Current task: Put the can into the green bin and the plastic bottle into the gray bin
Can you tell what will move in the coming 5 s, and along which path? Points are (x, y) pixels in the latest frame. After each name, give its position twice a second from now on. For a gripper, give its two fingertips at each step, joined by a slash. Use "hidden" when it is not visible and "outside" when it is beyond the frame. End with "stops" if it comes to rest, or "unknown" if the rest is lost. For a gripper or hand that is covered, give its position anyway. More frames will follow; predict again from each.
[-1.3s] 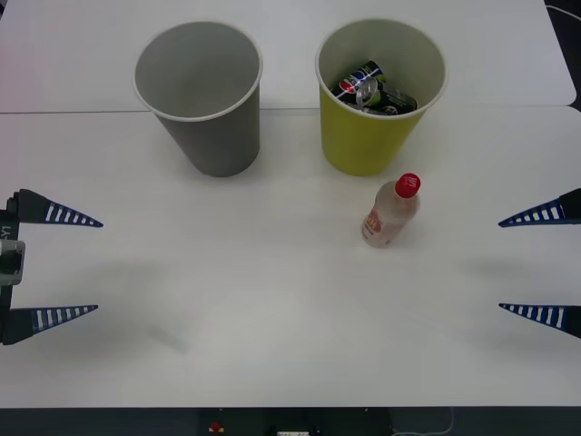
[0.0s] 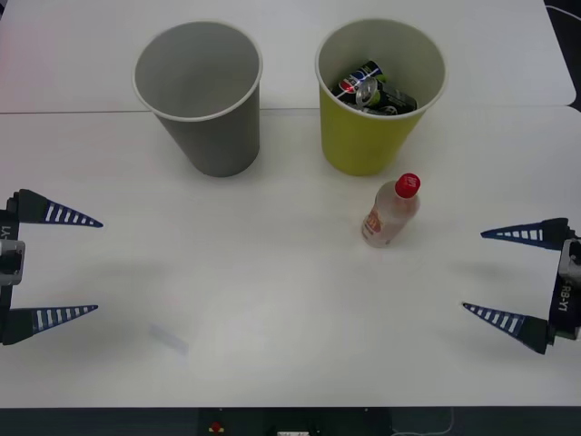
plastic bottle with red cap: (391, 212) (391, 212) (391, 212) (391, 212) (391, 212) (391, 212) (386, 208) (387, 206) (390, 202) (377, 177) (364, 152)
robot's right gripper: (469, 303)/(485, 238) (449, 293)/(473, 236) (415, 278)/(442, 229) (391, 260)/(420, 217) (368, 240)/(398, 201) (356, 230)/(386, 193) (365, 217)/(373, 207) (365, 217)/(372, 207) (369, 220)/(375, 209) (360, 209)/(367, 198) (344, 185)/(353, 173)

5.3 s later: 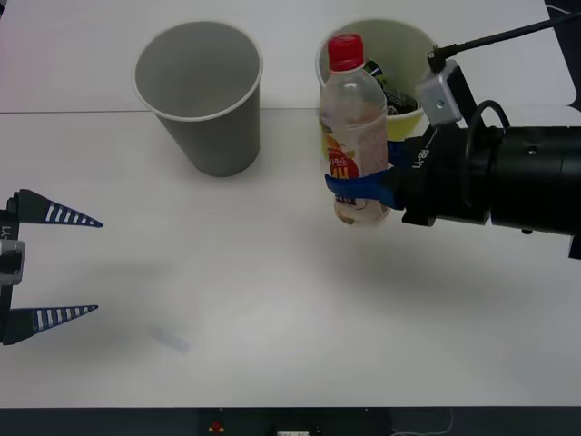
plastic bottle with red cap: (355, 135) (305, 81) (254, 27) (219, 23) (194, 39) (206, 86) (230, 111) (231, 103) stops
robot's right gripper: (331, 167)/(340, 156) (296, 110)/(307, 98) (240, 53)/(252, 43) (196, 29)/(208, 21) (183, 40)/(201, 28) (163, 51)/(213, 16) (178, 49)/(226, 10) (236, 79)/(277, 27) (303, 134)/(328, 74) (369, 200)/(382, 132) (415, 248)/(421, 177)

